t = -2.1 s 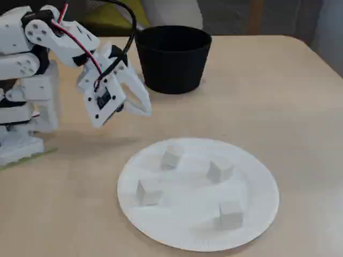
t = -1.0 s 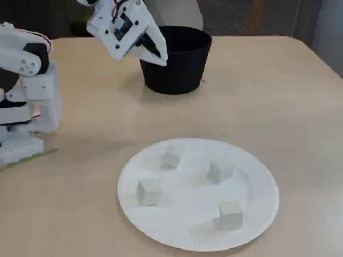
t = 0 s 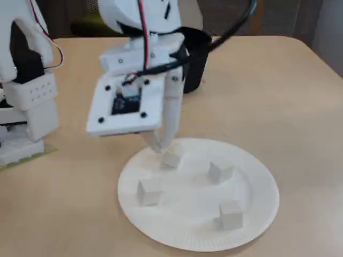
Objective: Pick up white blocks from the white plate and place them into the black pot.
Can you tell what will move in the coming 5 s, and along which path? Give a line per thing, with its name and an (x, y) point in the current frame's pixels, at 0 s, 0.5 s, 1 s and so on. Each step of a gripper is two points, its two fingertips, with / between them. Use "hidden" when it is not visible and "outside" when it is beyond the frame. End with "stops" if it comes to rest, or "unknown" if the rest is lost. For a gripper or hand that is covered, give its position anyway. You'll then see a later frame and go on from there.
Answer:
white block: (231, 215) (231, 215) (231, 215) (240, 178) (251, 132) (263, 85) (170, 7) (176, 19) hidden hidden hidden
gripper: (163, 150)/(163, 150) (192, 184)/(241, 180) (210, 197)/(260, 192) (215, 211)/(262, 209) (222, 217)/(237, 217) (259, 94)/(275, 88) (171, 21)/(179, 14) (174, 35)/(180, 27) (179, 42)/(179, 42) (160, 119)/(160, 119) (129, 155)/(129, 155)

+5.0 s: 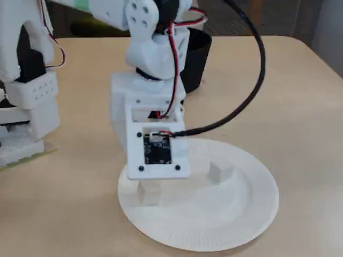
white block: (150, 192) hidden hidden hidden (222, 69) (197, 33) (182, 37) hidden hidden hidden hidden
gripper: (129, 155)/(129, 155) (120, 165)/(159, 167) (122, 173)/(166, 177) (124, 185)/(154, 188) (154, 173)/(169, 175) outside (173, 39)/(179, 32) (181, 37)/(182, 36) (186, 113)/(186, 113) (204, 143)/(204, 143) (204, 154)/(226, 143)

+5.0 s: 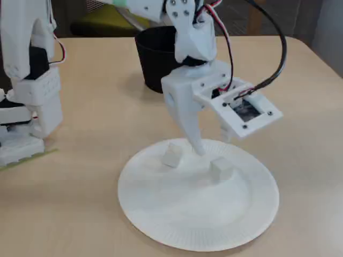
white block: (221, 170) (221, 170) (218, 171) (262, 103) hidden (163, 11) hidden hidden hidden hidden hidden
gripper: (204, 154)/(226, 143) (204, 168)/(232, 155) (210, 177)/(221, 172) (266, 81)/(277, 71) outside (162, 28)/(164, 19) (160, 38)/(168, 12) (177, 66)/(177, 66) (155, 119)/(155, 119) (154, 127)/(192, 126) (153, 144)/(189, 149)

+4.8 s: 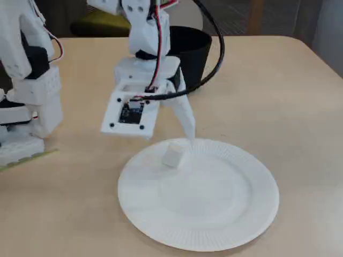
white block: (173, 156) (173, 156) hidden (262, 2) hidden (185, 54) hidden hidden hidden hidden hidden
gripper: (149, 139)/(189, 143) (160, 151)/(186, 155) (174, 164)/(186, 167) (260, 10)/outside (176, 6)/outside (169, 32)/(177, 13) (197, 9)/(197, 9) (143, 29)/(143, 29) (136, 105)/(136, 105) (134, 116)/(134, 116) (134, 116)/(134, 116)

